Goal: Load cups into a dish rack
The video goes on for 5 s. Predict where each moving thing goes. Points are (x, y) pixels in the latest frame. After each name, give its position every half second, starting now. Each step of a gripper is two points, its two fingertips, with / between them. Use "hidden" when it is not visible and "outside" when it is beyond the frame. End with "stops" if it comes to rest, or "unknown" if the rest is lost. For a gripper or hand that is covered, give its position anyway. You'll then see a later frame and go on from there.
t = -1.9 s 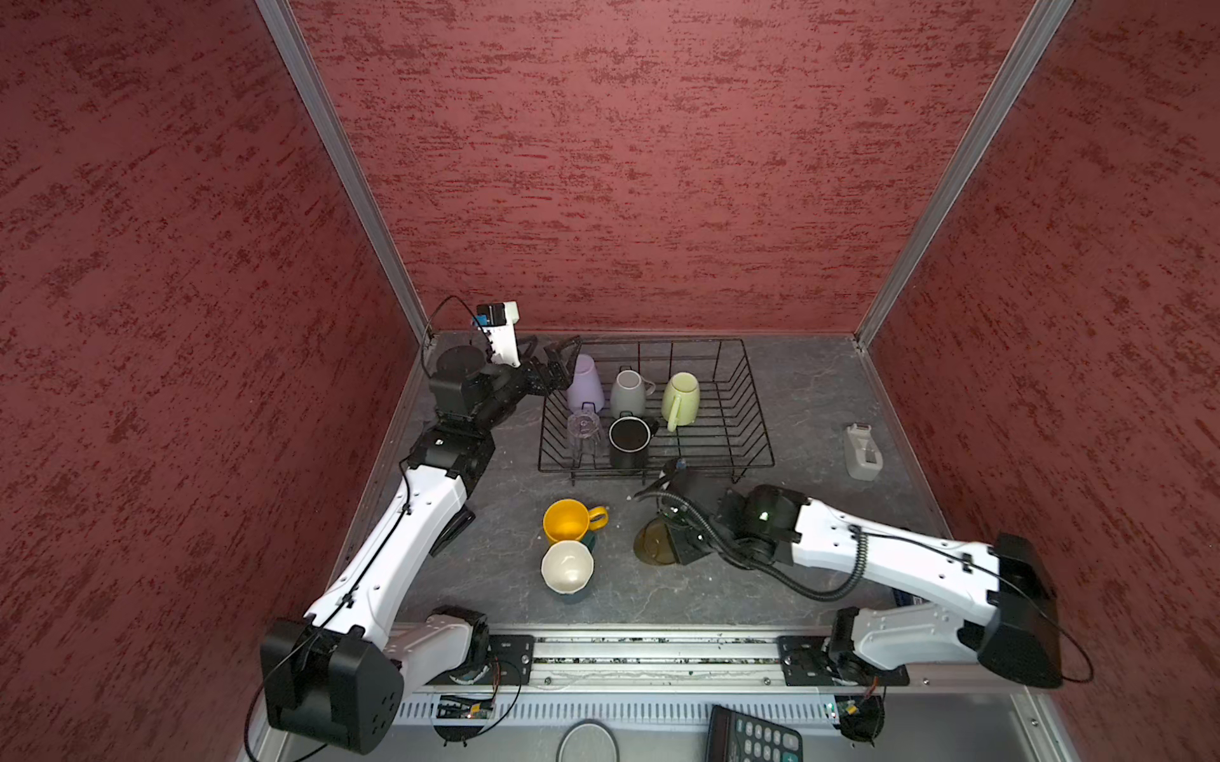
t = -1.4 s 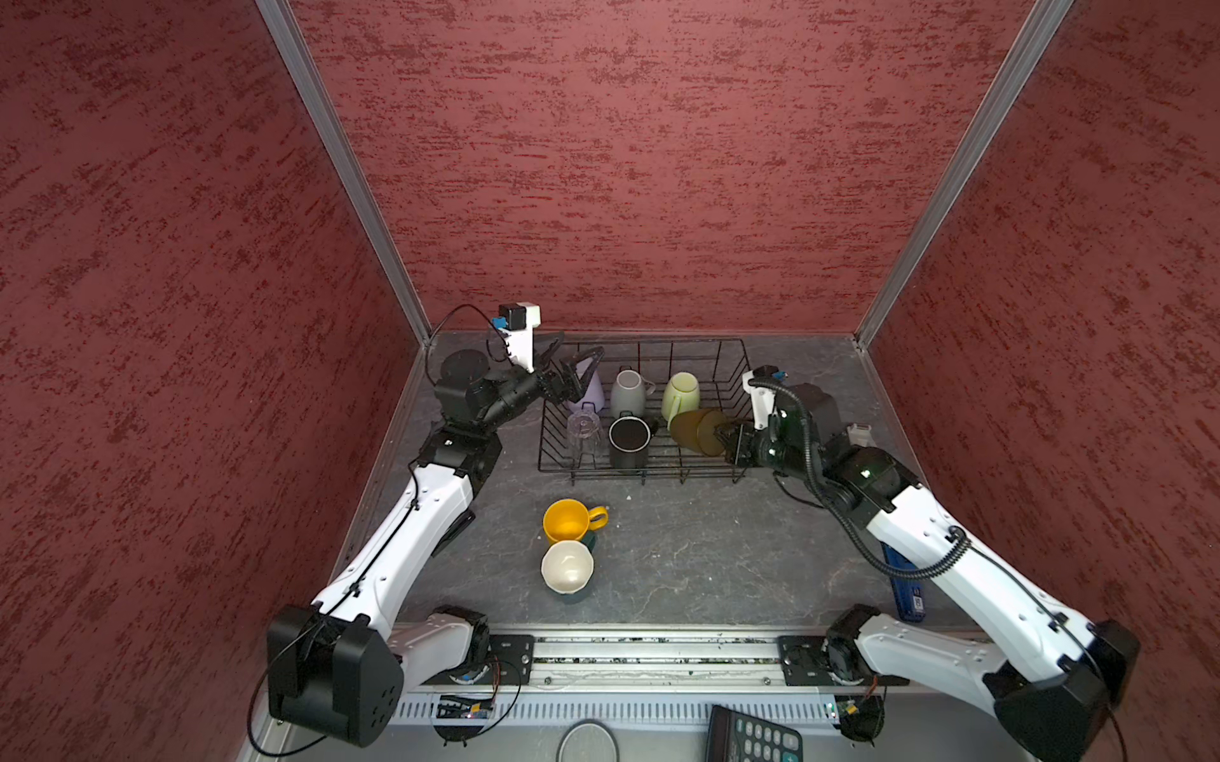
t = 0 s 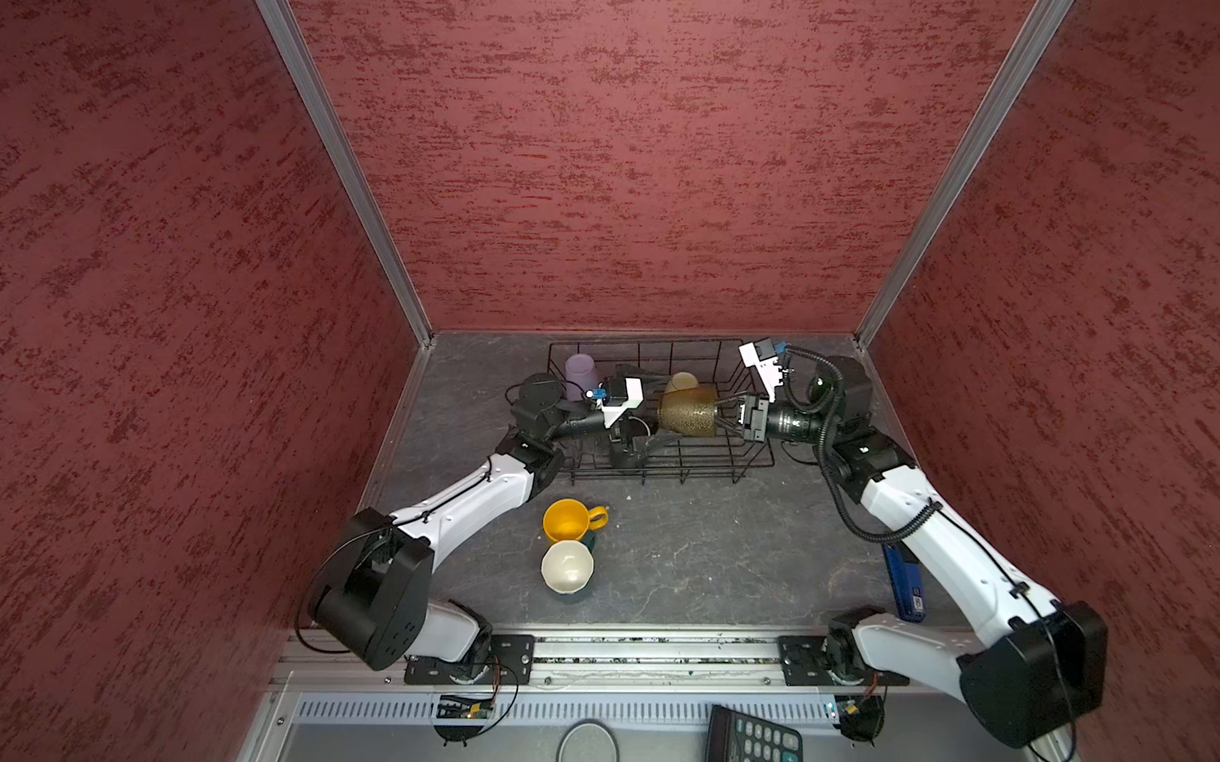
amber glass cup: (688, 410) (687, 410) (687, 409) (689, 405) (692, 391) (701, 347) (698, 375) (695, 411) (688, 429) (684, 436) (679, 442)
robot's left gripper: (672, 379)/(682, 435) (684, 387)/(689, 435) (687, 390)/(691, 432) (689, 387)/(694, 429) (686, 377)/(695, 415) (688, 337)/(706, 357) (686, 369)/(710, 383) (680, 406)/(705, 422) (670, 421)/(694, 438) (666, 431)/(689, 450) (665, 433)/(687, 453)
robot's right gripper: (697, 409)/(697, 409) (696, 409)/(696, 409) (694, 409)/(695, 409) (694, 407)/(695, 407) (715, 390)/(732, 394) (753, 379)/(791, 390) (762, 381)/(803, 393) (763, 384)/(805, 396) (763, 388)/(805, 400) stops

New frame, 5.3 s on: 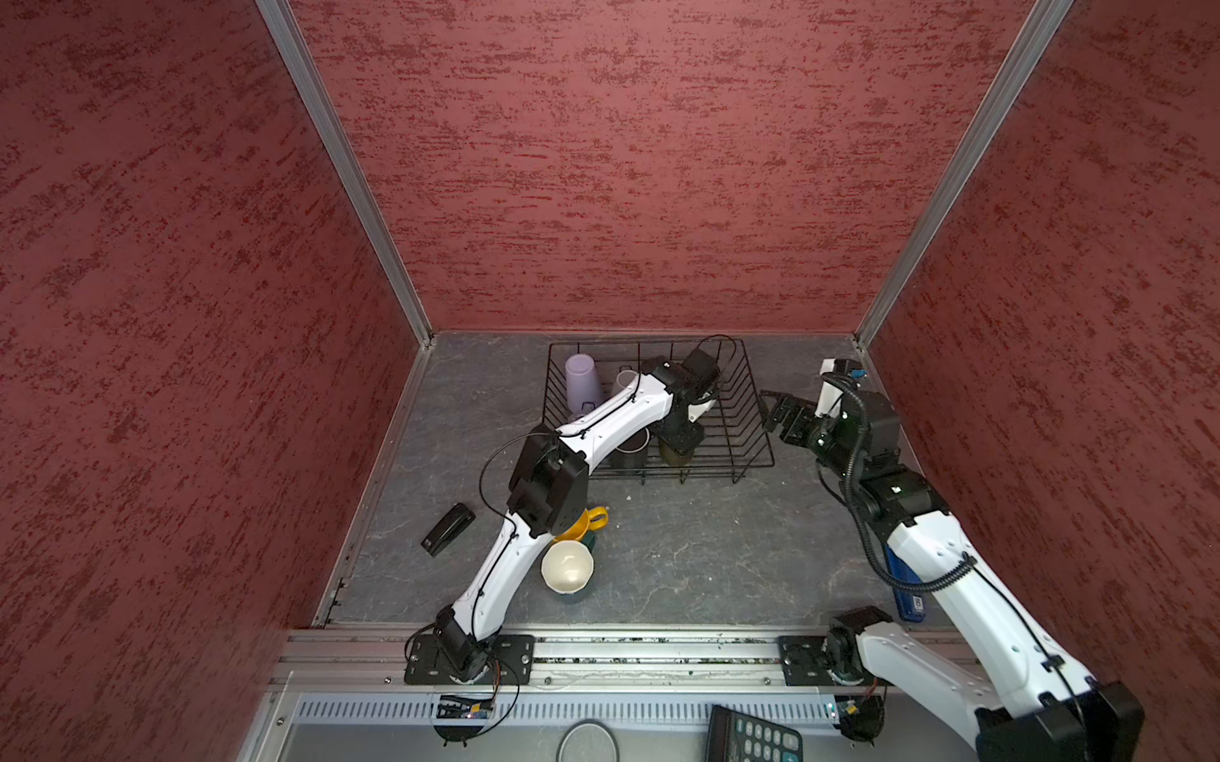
robot's left gripper: (665, 433)/(687, 453) (664, 432)/(689, 456) (666, 425)/(693, 451) (652, 355)/(694, 385) (600, 339)/(650, 358) (521, 346)/(570, 353) (487, 354)/(533, 350) (489, 364)/(533, 359) (482, 364)/(527, 358) (478, 365)/(522, 358) (473, 368)/(518, 360)
robot's right gripper: (762, 394)/(803, 406) (762, 394)/(802, 406) (762, 393)/(803, 405) (764, 387)/(798, 395) (678, 416)/(705, 409) (623, 477)/(643, 464) (599, 534)/(618, 519) (589, 574)/(611, 559) (580, 573)/(599, 561) (576, 568)/(592, 559) (592, 566)/(596, 563)

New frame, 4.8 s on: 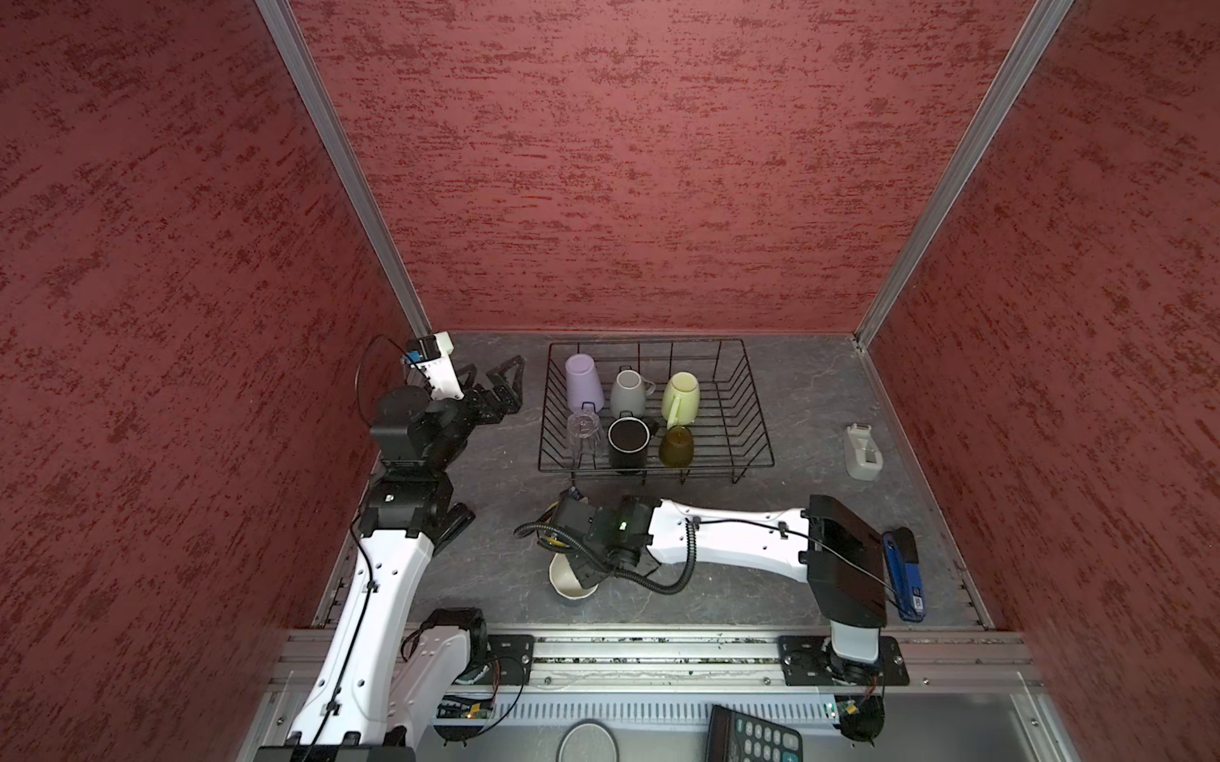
teal mug with white interior: (574, 573) (602, 577) (649, 524) (682, 444) (705, 398) (711, 388) (708, 387) (706, 392) (705, 403) (703, 411) (702, 415)
robot's left gripper: (475, 366)/(520, 360) (473, 368)/(516, 363) (483, 359)/(524, 357) (522, 356)/(560, 361) (597, 356)/(623, 368) (657, 362)/(672, 377) (675, 373)/(685, 390) (689, 379)/(695, 399) (695, 391)/(696, 409) (698, 402)/(696, 419) (704, 412)/(699, 429)
robot's right gripper: (586, 566)/(593, 562) (608, 568)/(612, 566) (667, 528)/(671, 526) (699, 439)/(702, 439) (721, 398)/(724, 399) (722, 382)/(723, 382) (716, 383)/(716, 382) (714, 385)/(714, 384) (714, 391)/(715, 389) stops

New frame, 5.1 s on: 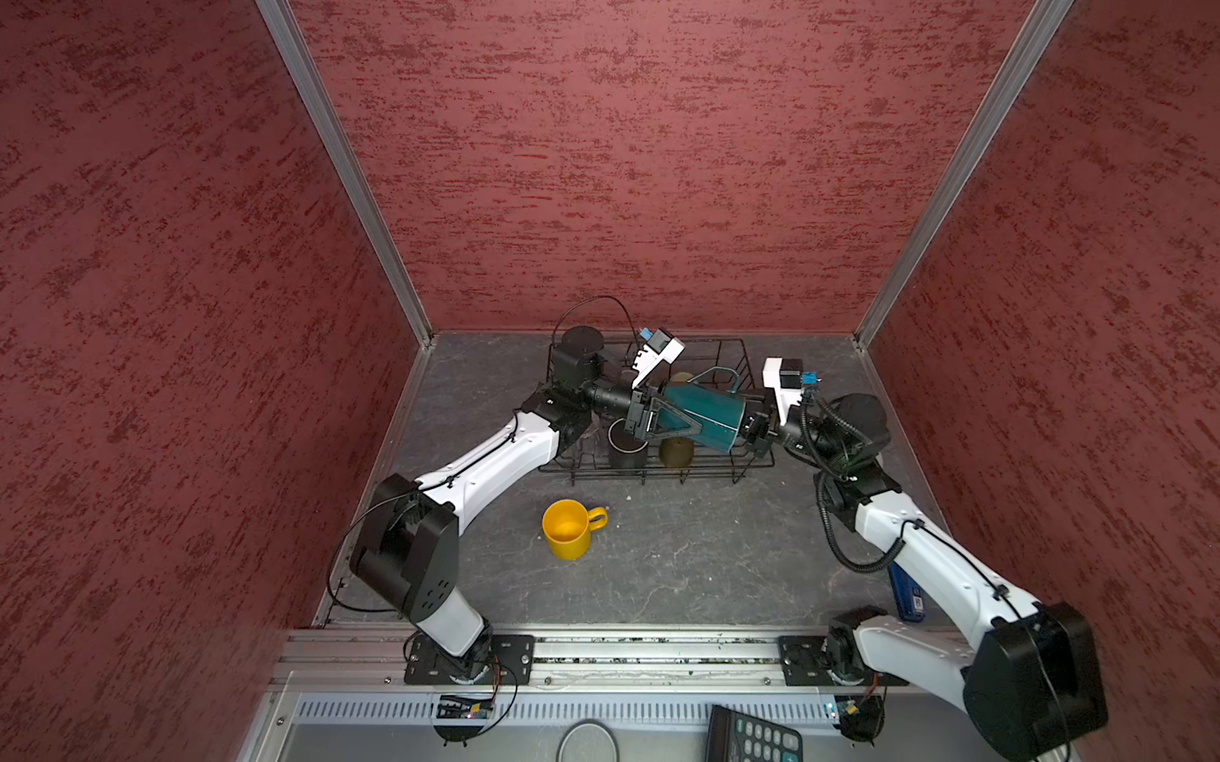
teal mug with white interior: (701, 415) (700, 415) (700, 413) (698, 407) (695, 393) (695, 372) (697, 376) (697, 377) (705, 379) (717, 387) (719, 397)
robot's left gripper: (705, 414)/(700, 430) (706, 417)/(702, 431) (707, 415)/(702, 428) (702, 410)/(699, 420) (692, 391)/(702, 398) (677, 375)/(705, 382) (675, 378)/(708, 391) (675, 377)/(707, 390) (683, 376)/(716, 390) (689, 381)/(724, 398) (694, 395)/(727, 415)
robot's right gripper: (710, 396)/(712, 393) (707, 398)/(708, 395) (707, 397)/(709, 394) (703, 402)/(711, 386) (736, 381)/(765, 366) (762, 405)/(786, 407) (763, 430)/(776, 432) (760, 440)/(763, 440) (759, 447)/(762, 447) (742, 458)/(749, 460) (737, 453)/(771, 459)

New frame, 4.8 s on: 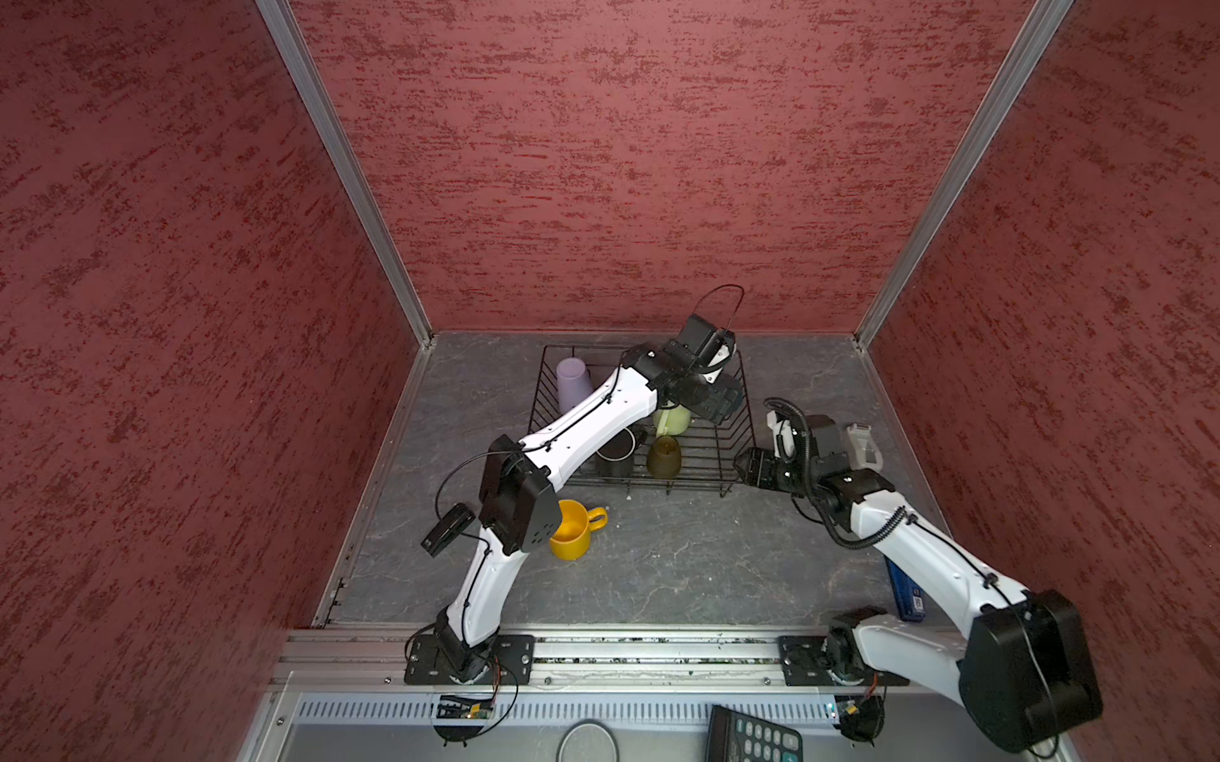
teal mug with white interior: (721, 394) (717, 402) (715, 411) stops
robot's left gripper: (695, 388)/(729, 407) (695, 395)/(728, 417) (695, 405)/(725, 428) (695, 408)/(724, 432) (694, 414)/(722, 438) (694, 410)/(728, 441) (701, 397)/(737, 428) (691, 369)/(734, 396) (572, 333)/(624, 344) (476, 365)/(525, 352) (475, 372)/(519, 356)
robot's right gripper: (733, 463)/(759, 467) (746, 445)/(784, 452) (750, 439)/(789, 447) (750, 438)/(789, 447) (750, 437)/(789, 446) (750, 437)/(788, 446) (751, 434)/(789, 442) (748, 423)/(780, 427) (668, 456)/(693, 449) (590, 518)/(618, 508) (578, 528)/(603, 521)

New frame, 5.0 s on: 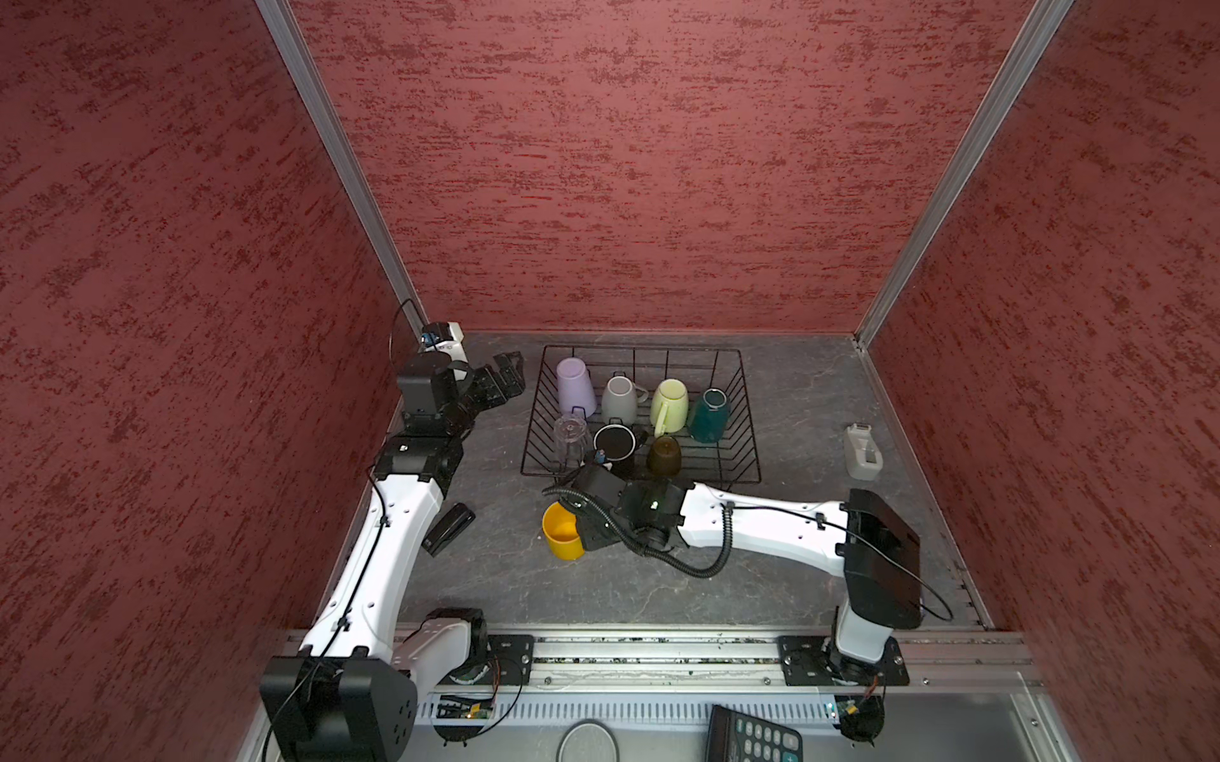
yellow mug: (570, 528) (570, 528) (566, 530) (563, 530) (562, 534) (564, 533) (592, 509) (665, 426) (691, 396) stops
robot's left gripper: (475, 372)/(519, 356) (477, 371)/(520, 355) (477, 371)/(520, 355) (475, 371)/(518, 355) (473, 371)/(515, 354) (471, 371)/(513, 353) (480, 363)/(520, 349) (531, 347)/(562, 351) (622, 369)/(635, 387) (652, 385)/(655, 409) (664, 398)/(666, 419)
robot's right gripper: (578, 528)/(603, 521) (573, 525)/(592, 519) (569, 523)/(587, 517) (563, 521)/(581, 513) (569, 523)/(578, 519) (583, 528)/(587, 526) (598, 503)/(602, 501) (688, 417)/(692, 417) (697, 385)/(699, 384) (687, 392)/(689, 389) (685, 388)/(687, 385)

